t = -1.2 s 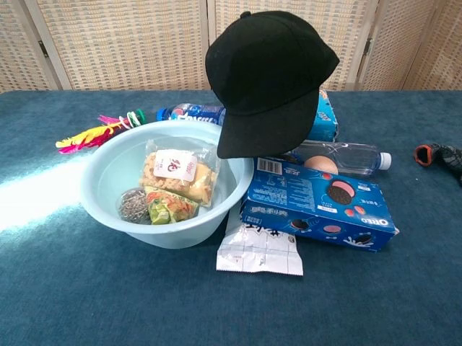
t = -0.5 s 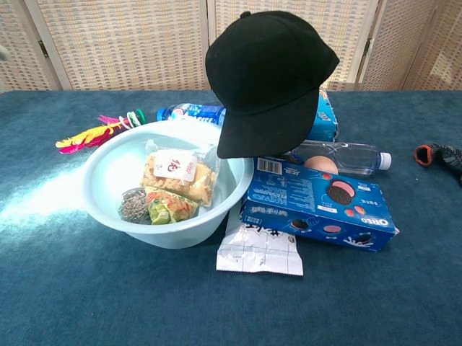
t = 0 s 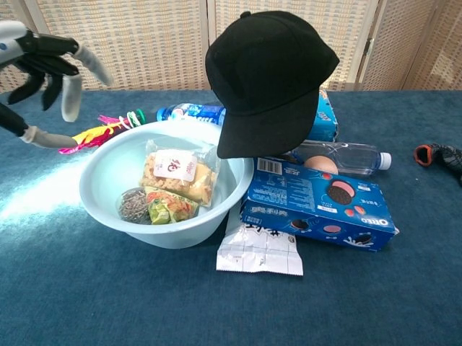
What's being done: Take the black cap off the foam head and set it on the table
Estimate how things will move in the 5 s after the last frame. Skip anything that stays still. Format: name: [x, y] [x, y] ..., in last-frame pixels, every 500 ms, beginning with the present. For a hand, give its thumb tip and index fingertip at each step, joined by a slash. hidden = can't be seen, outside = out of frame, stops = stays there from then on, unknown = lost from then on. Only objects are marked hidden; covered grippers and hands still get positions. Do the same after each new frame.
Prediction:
black baseball cap: [269, 83] [269, 83] [269, 83] [269, 83] [269, 83] [269, 84] [269, 83] [269, 78] [266, 62] [262, 49] [260, 49]
five-fingered robot hand: [76, 143]/[110, 82] [158, 158]/[176, 117] [205, 162]/[211, 131] [227, 166]/[231, 136] [241, 171]/[243, 139] [247, 171]/[245, 139] [251, 166]/[248, 136] [252, 156]/[251, 129] [238, 131]/[238, 111] [210, 108]/[213, 93] [191, 94]/[196, 83]

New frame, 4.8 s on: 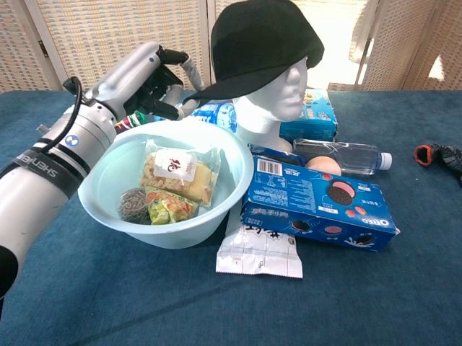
black baseball cap: [261, 48] [259, 51] [249, 42] [244, 22] [247, 22] [220, 22] [134, 23] [66, 54] [72, 92] [77, 107] [65, 124]
white foam mannequin head: [266, 76] [267, 85] stops
five-fingered robot hand: [198, 101]/[201, 89] [182, 80]/[188, 70] [176, 22]/[175, 10] [182, 0]/[180, 0] outside outside outside [12, 0]/[11, 0] [26, 74]/[29, 68] [35, 119]/[38, 115] [9, 151]/[17, 142]

